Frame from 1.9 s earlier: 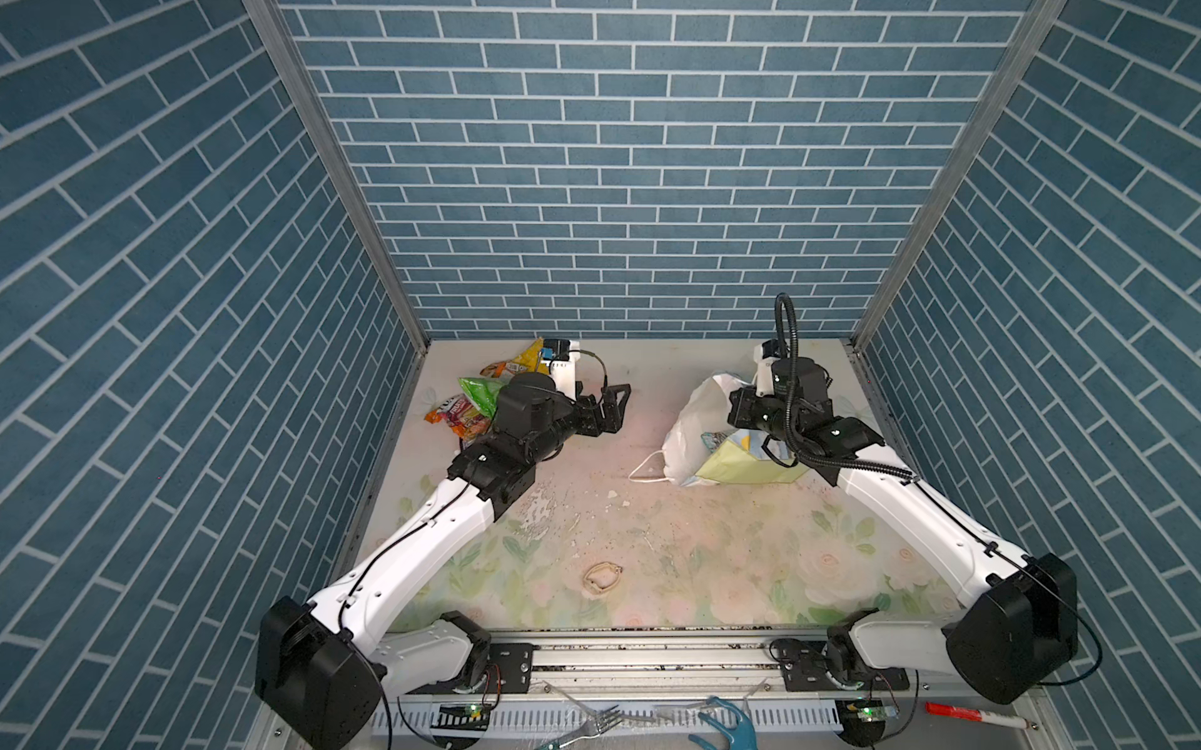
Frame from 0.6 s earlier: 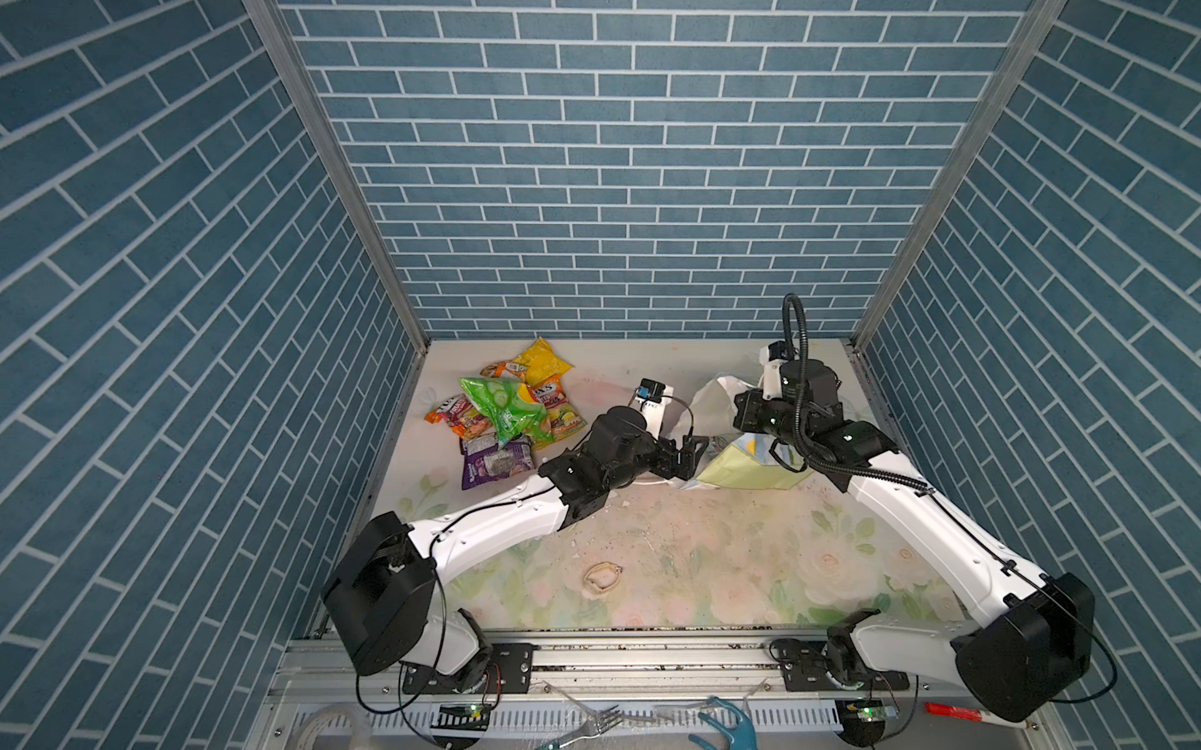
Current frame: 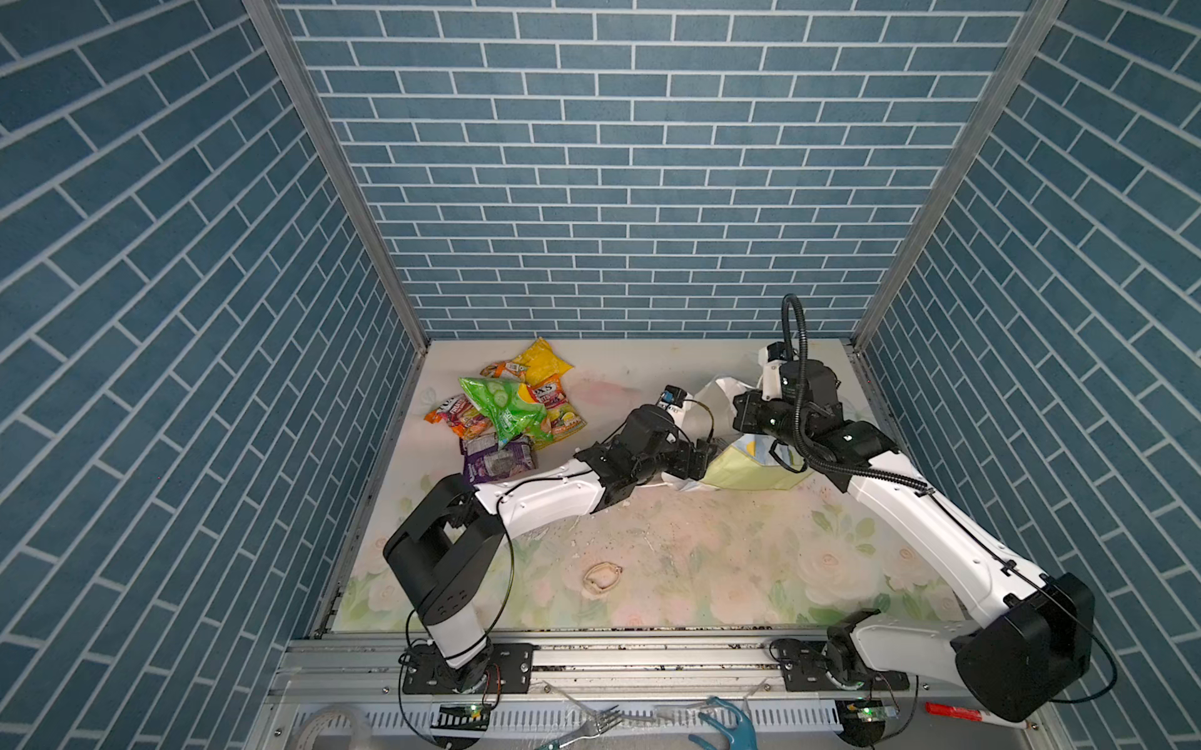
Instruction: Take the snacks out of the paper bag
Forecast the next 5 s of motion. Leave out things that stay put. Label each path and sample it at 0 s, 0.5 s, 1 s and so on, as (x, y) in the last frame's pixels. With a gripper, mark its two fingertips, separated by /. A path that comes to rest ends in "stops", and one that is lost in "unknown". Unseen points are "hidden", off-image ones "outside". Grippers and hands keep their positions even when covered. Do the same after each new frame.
robot's left gripper: (679, 436)/(716, 449) (686, 440)/(718, 452) (694, 437)/(724, 450) (697, 443)/(723, 457) (705, 447)/(729, 465) (710, 449)/(734, 467) (714, 451)/(738, 469) (715, 450)/(746, 470) (703, 445)/(739, 467) (699, 447)/(735, 468) (723, 454)/(742, 463)
robot's right gripper: (736, 399)/(737, 400) (730, 403)/(731, 403) (729, 405)/(730, 405) (729, 400)/(730, 400) (730, 397)/(731, 397) (726, 397)/(727, 397) (724, 395)/(725, 395) (722, 394)/(723, 394) (716, 403)/(717, 403) (712, 407)/(712, 407) (707, 410)/(708, 410)

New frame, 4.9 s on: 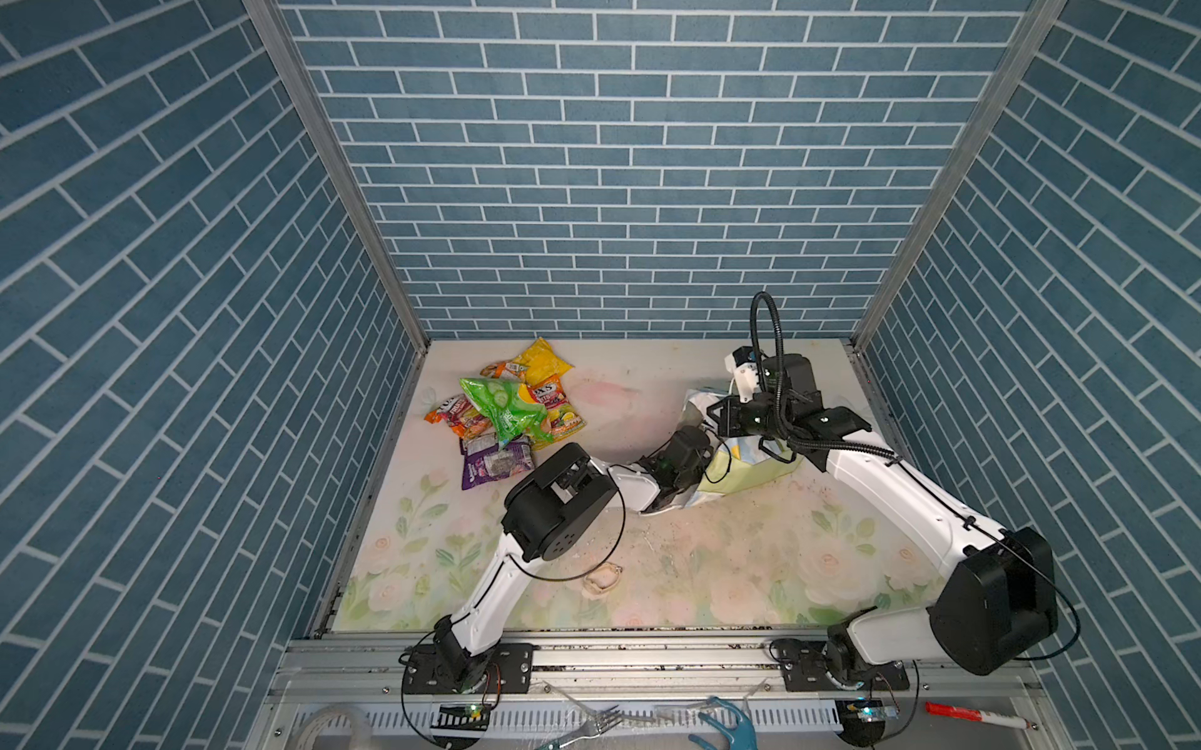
patterned paper bag: (739, 444) (741, 444) (745, 442) (747, 439) (747, 438) (743, 437) (734, 440) (730, 446) (722, 430) (721, 410) (719, 403)
teal snack packet: hidden hidden (723, 446) (718, 445) (711, 443) (696, 438) (662, 425) (616, 421) (586, 407) (582, 428) (585, 454)
robot's left gripper: (719, 454)/(744, 466) (729, 459)/(730, 459) (711, 456)/(712, 456) (703, 443)/(704, 443) (694, 432)/(695, 433) (675, 424)/(676, 424) (640, 414)/(640, 414) (597, 412)/(598, 412) (564, 397)/(564, 397) (567, 409)/(568, 409) (545, 395)/(588, 391)
robot's right gripper: (707, 411)/(708, 411) (709, 412)/(709, 412) (717, 409)/(718, 409) (728, 404)/(728, 404) (733, 406)/(734, 406) (732, 403)/(733, 403) (726, 415)/(727, 415) (729, 420)/(729, 419) (721, 401)/(721, 401) (719, 378)/(720, 378) (718, 373)/(719, 373)

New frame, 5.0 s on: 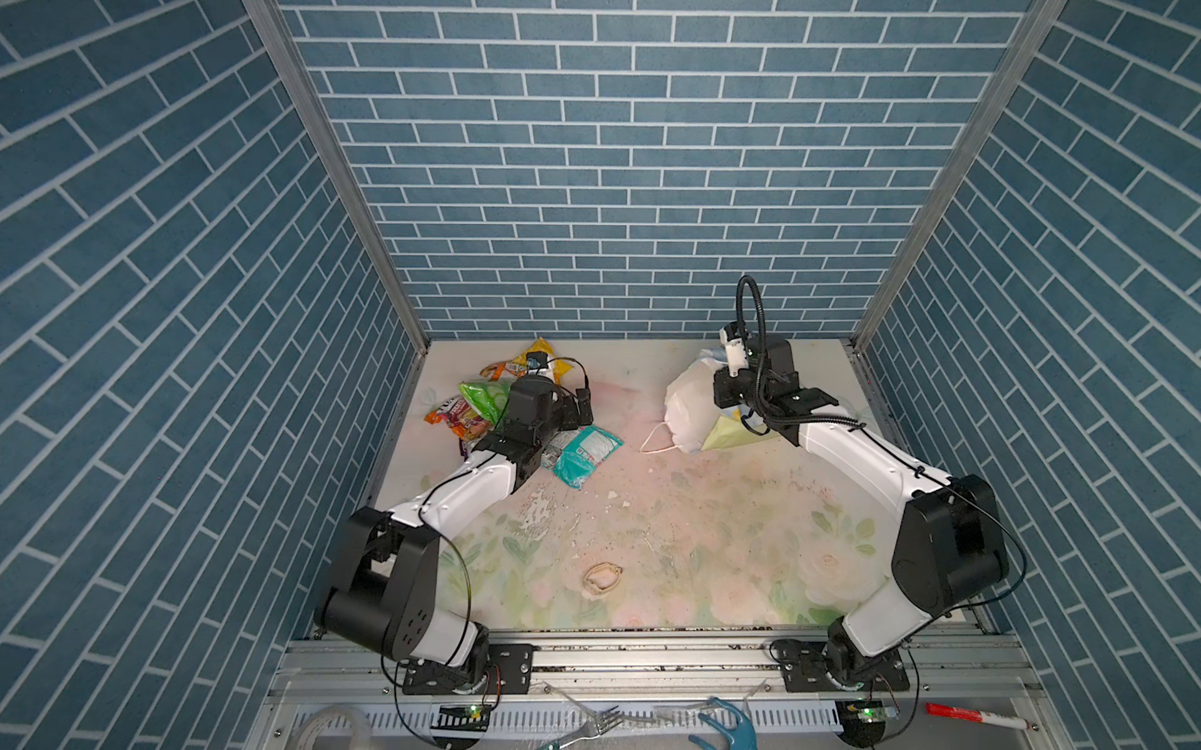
patterned paper bag: (719, 403) (710, 392) (691, 384) (674, 384) stops
robot's left gripper: (545, 395)/(588, 391) (534, 388)/(580, 384) (529, 401)/(576, 397) (529, 401)/(576, 397) (528, 400)/(574, 394) (501, 406)/(550, 404) (467, 434)/(516, 431) (460, 463)/(509, 460) (458, 445)/(506, 441) stops
robot's right gripper: (718, 373)/(719, 373) (707, 361)/(708, 360) (677, 353)/(678, 353) (642, 350)/(663, 347) (673, 355)/(703, 349) (737, 409)/(774, 404) (816, 430)/(856, 440) (842, 438)/(882, 453) (843, 443)/(882, 458) (844, 446)/(881, 463) (823, 440)/(860, 451)

